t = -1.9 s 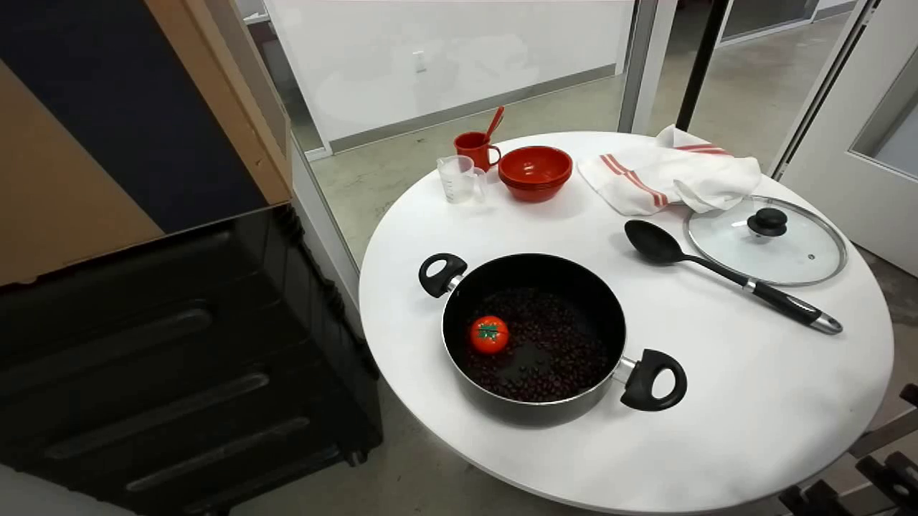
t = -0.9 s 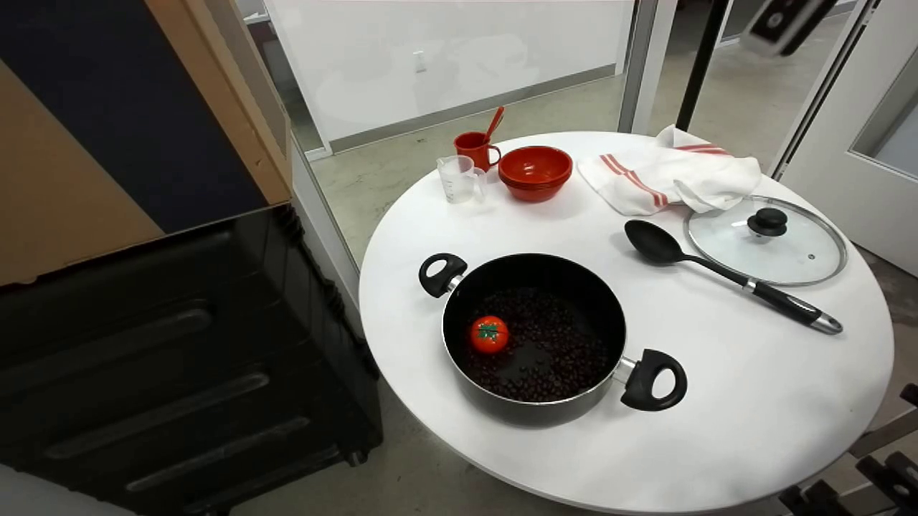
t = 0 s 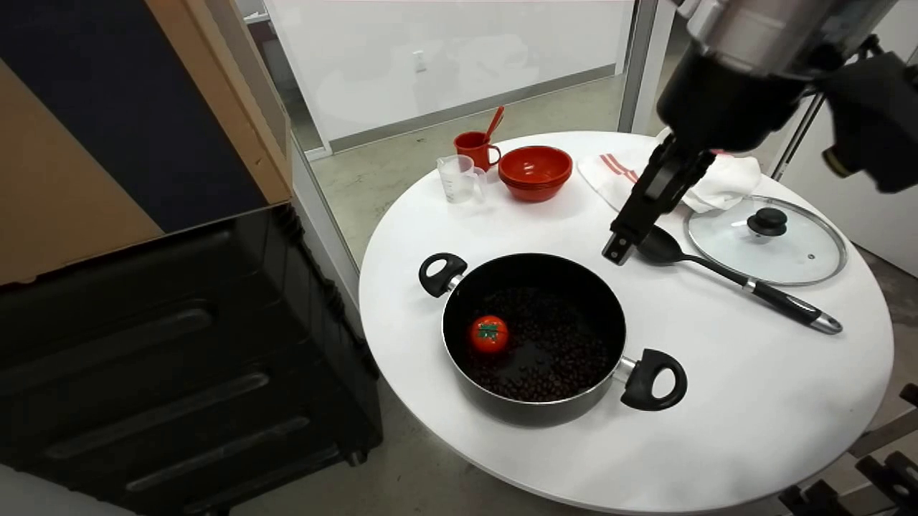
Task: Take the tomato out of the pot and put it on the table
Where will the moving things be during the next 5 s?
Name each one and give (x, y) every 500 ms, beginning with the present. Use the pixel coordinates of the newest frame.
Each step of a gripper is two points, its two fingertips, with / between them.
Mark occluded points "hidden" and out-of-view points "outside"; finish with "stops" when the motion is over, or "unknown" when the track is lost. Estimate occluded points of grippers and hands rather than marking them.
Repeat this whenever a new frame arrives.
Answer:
red tomato: (489, 334) (489, 334) (489, 334) (489, 334) (489, 334) (488, 335) (487, 335) (491, 332) (506, 335) stops
gripper: (646, 213)/(611, 257) (610, 275)/(569, 318) (581, 287)/(533, 325) (581, 291)/(534, 329) (555, 294)/(516, 333) (525, 307)/(488, 345) (504, 308)/(467, 343) (508, 307)/(471, 340) (507, 320)/(488, 337) (516, 319)/(487, 343) (535, 310)/(492, 345)

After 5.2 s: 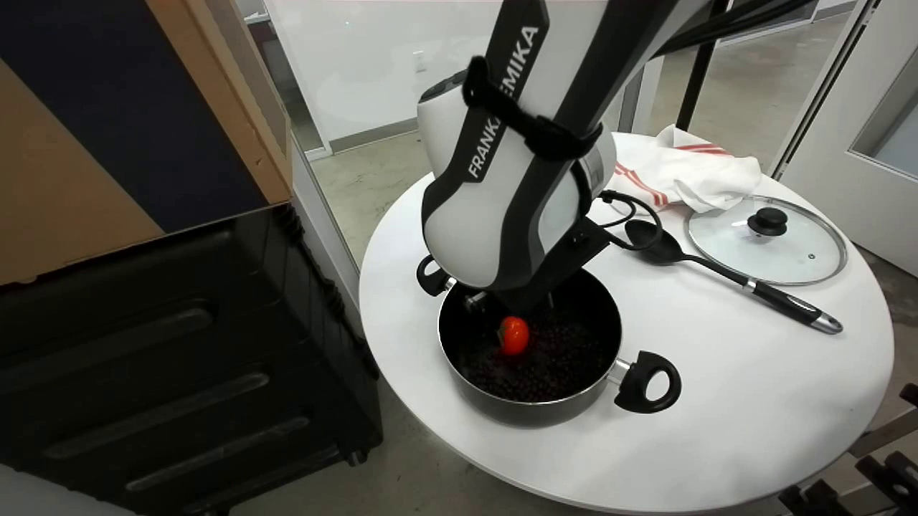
red tomato: (512, 337) (512, 337) (512, 337) (510, 340) (508, 341) (506, 341) (506, 340) (504, 340) (503, 340) (477, 320) (433, 280)
black two-handled pot with beans: (531, 335) (531, 335) (531, 335) (531, 335) (531, 335) (531, 335) (531, 335) (531, 335) (531, 335) (521, 334) (505, 331)
gripper: (545, 307)/(502, 343) (565, 314)/(521, 348) (562, 333)/(519, 368) (554, 335)/(511, 369) (537, 335)/(494, 369) (522, 329)/(479, 363) (514, 326)/(487, 347) (515, 327)/(493, 343) (507, 327)/(486, 344) (495, 323)/(472, 339) (444, 275)/(418, 289)

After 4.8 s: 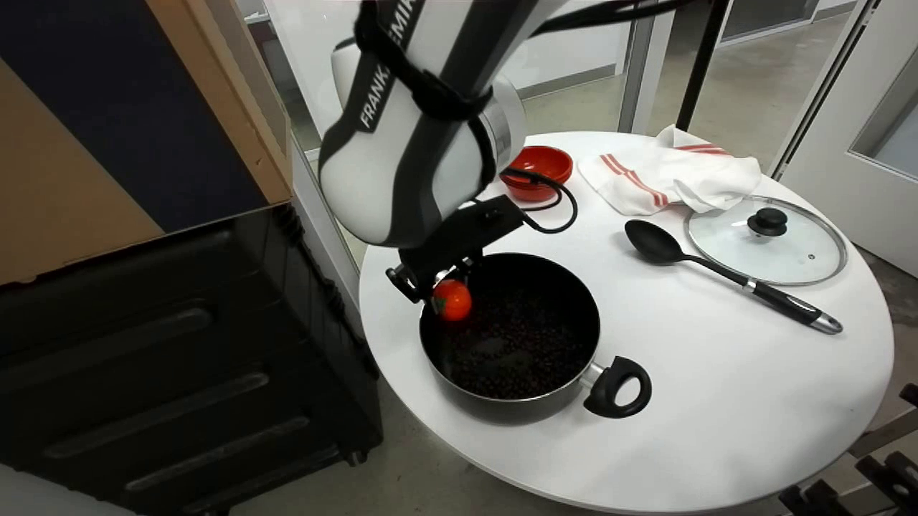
red tomato: (452, 300) (419, 247) (427, 194) (466, 174) (514, 188) (551, 214) (565, 241) (564, 245) (561, 250) (545, 251) (526, 243)
gripper: (463, 295)/(438, 310) (429, 248)/(402, 260) (436, 183)/(408, 190) (483, 168)/(458, 173) (535, 183)/(511, 187) (567, 212)/(544, 217) (582, 241)/(559, 246) (580, 243)/(549, 250) (574, 244)/(529, 253) (523, 229)/(476, 236) (465, 228)/(410, 234)

